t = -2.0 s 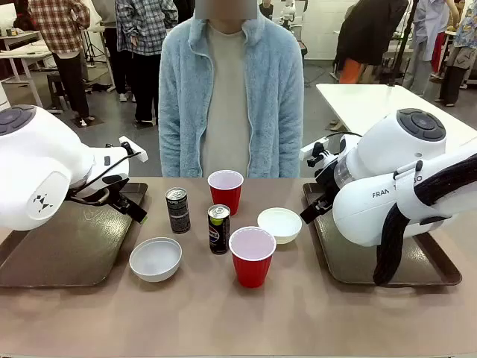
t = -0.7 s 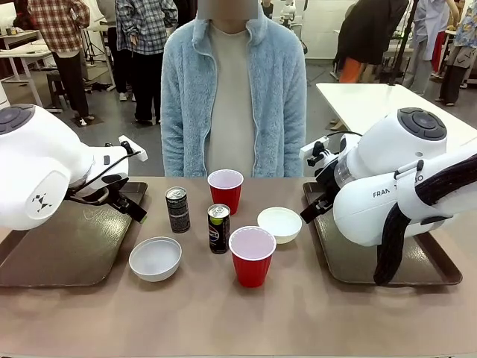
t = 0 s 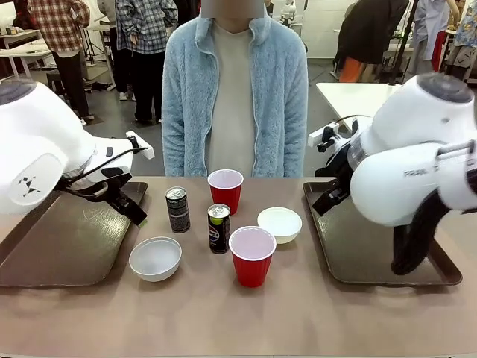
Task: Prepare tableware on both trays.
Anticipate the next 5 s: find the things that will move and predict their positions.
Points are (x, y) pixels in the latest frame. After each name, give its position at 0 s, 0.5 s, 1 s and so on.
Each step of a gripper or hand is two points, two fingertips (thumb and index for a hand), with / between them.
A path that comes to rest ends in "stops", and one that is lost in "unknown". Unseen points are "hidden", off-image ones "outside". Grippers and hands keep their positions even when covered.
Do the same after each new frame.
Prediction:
black and green soda can: (219, 229) (219, 229) (219, 229) (219, 229) (219, 229) (219, 229) (219, 229) (219, 229) (219, 229) (222, 216) (229, 152)
hand on the right: outside outside outside outside outside outside (282, 180)/(289, 188) (274, 166)/(277, 173) (226, 193)/(236, 211) (223, 197)/(226, 214) (224, 144)/(222, 157)
robot's left gripper: (142, 226)/(119, 206) (130, 241)/(104, 220) (132, 237)/(106, 219) (87, 187)/(73, 191) (21, 194)/(19, 211) (22, 184)/(21, 203) (25, 184)/(22, 203) (24, 185)/(21, 204) (29, 185)/(24, 203) (63, 190)/(42, 192) (110, 239)/(84, 226)
robot's right gripper: (346, 194)/(320, 212) (384, 209)/(354, 229) (376, 217)/(347, 230) (416, 233)/(398, 220) (450, 237)/(435, 216) (466, 240)/(451, 216) (468, 239)/(454, 216) stops

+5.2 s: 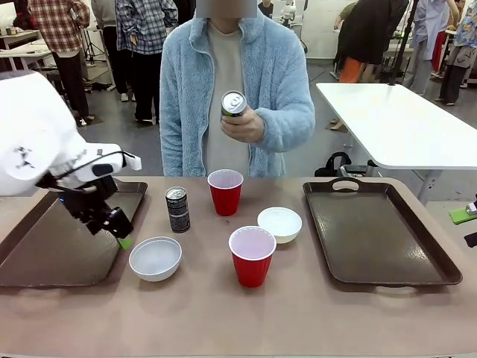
black and green soda can: (233, 113) (307, 145) (382, 177) (382, 189) stops
black soda can with white print: (178, 210) (178, 210) (178, 210) (178, 210) (178, 210) (178, 210) (178, 210) (178, 210) (178, 210) (176, 208) (140, 200)
light grey bowl: (156, 259) (156, 259) (156, 259) (156, 259) (156, 259) (156, 260) (160, 248) (121, 214) (79, 197) (55, 204) (43, 223)
hand on the left: outside outside outside outside outside outside outside (181, 180)/(176, 186) (192, 173)/(179, 185) (191, 196)/(165, 215) (153, 193)/(131, 203)
hand on the right: (226, 108)/(222, 118) (298, 141)/(309, 142) (370, 175)/(395, 166) (372, 189)/(397, 177) outside outside outside outside outside outside outside
robot's left gripper: (127, 245)/(100, 233) (155, 241)/(127, 231) (157, 246)/(134, 237) (152, 252)/(139, 247) (145, 252)/(140, 250) (141, 251)/(140, 251) (143, 240)/(142, 239) (104, 207)/(102, 207) (60, 190)/(58, 190) (33, 205)/(32, 205) (26, 219)/(25, 219)

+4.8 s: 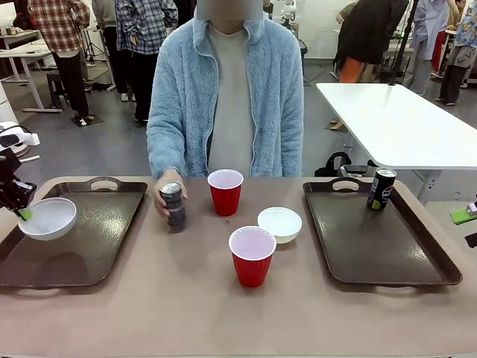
black soda can with white print: (174, 206) (89, 190) (80, 195) (70, 200) (66, 201) stops
light grey bowl: (48, 219) (37, 230) (25, 240) (14, 250) (27, 252) (58, 248) (71, 249) stops
hand on the left: (187, 198)/(168, 214) (101, 185)/(75, 187) outside outside outside outside outside outside outside outside outside
robot's left gripper: (28, 218)/(27, 218) (12, 233)/(11, 233) outside outside (25, 243)/(24, 243) (52, 247)/(51, 247) (63, 242)/(41, 240) (58, 239)/(33, 236) (54, 224)/(22, 218) (51, 219)/(19, 213) (46, 220)/(21, 219)

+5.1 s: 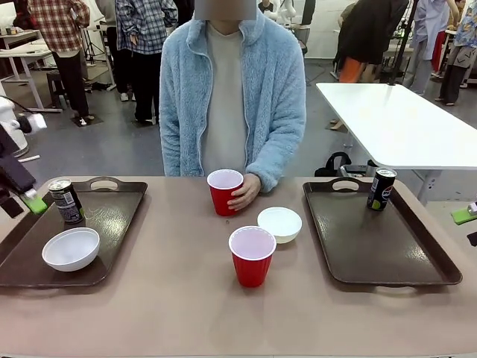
red plastic cup: (225, 192) (223, 140) (246, 106) (319, 171) (350, 188) (381, 205) (394, 212) stops
hand on the left: outside outside outside outside outside outside outside outside outside (187, 177)/(181, 186) (232, 209)/(225, 225)
hand on the right: (225, 183)/(232, 194) (224, 136)/(224, 158) (238, 109)/(243, 122) (298, 160)/(324, 171) (290, 168)/(307, 178) (281, 176)/(291, 184) outside outside outside outside outside
robot's left gripper: (41, 214)/(21, 217) outside outside outside outside outside outside outside outside stops
robot's right gripper: (471, 240)/(455, 218) (450, 219)/(423, 204) (386, 215)/(352, 206) (395, 217)/(362, 211) outside/(471, 241) outside/(470, 242) outside/(465, 239) (425, 194)/(391, 199) (371, 180)/(339, 186) (370, 177)/(338, 184) (345, 215)/(317, 225)

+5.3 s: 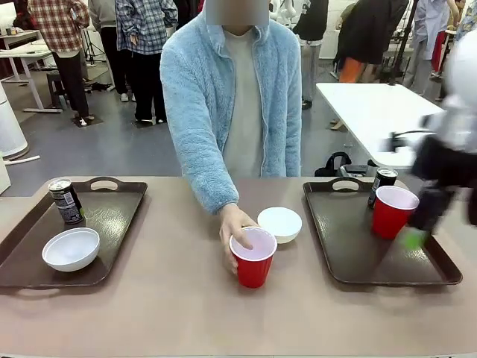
red plastic cup: (253, 257) (176, 209) (105, 185) (100, 198) stops
white bowl: (279, 225) (279, 225) (279, 225) (279, 225) (279, 225) (279, 225) (279, 225) (279, 225) (280, 226) (282, 227) (291, 223)
hand on the left: (259, 227)/(251, 248) (189, 182)/(170, 195) (125, 173)/(94, 170) (122, 183)/(83, 167) (131, 160)/(118, 154) outside outside outside outside outside outside
robot's right gripper: (414, 231)/(395, 243) (460, 231)/(445, 242) (460, 229)/(445, 240) (421, 217)/(398, 233) (350, 204)/(320, 216) (333, 198)/(305, 208) (328, 199)/(299, 209) (311, 216)/(291, 222) (303, 219)/(292, 222) (298, 221)/(297, 221) (302, 215)/(301, 216)

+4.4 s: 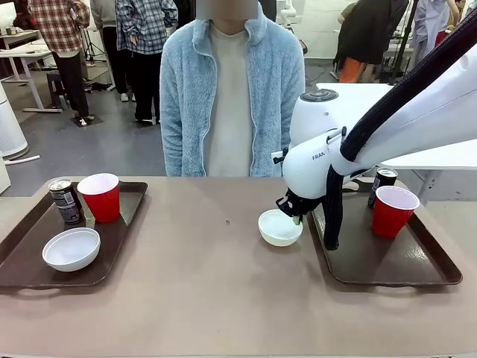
white bowl: (280, 227) (289, 224) (319, 228) (350, 242) (356, 251) (355, 255) stops
robot's right gripper: (299, 222)/(297, 222) (299, 218)/(297, 218) (344, 217)/(342, 217) (385, 233)/(384, 233) (378, 244)/(365, 246) (378, 245)/(361, 247) (393, 231)/(361, 236) (419, 205)/(378, 210) (417, 212)/(377, 217) (417, 212)/(377, 217) (447, 191)/(412, 172)

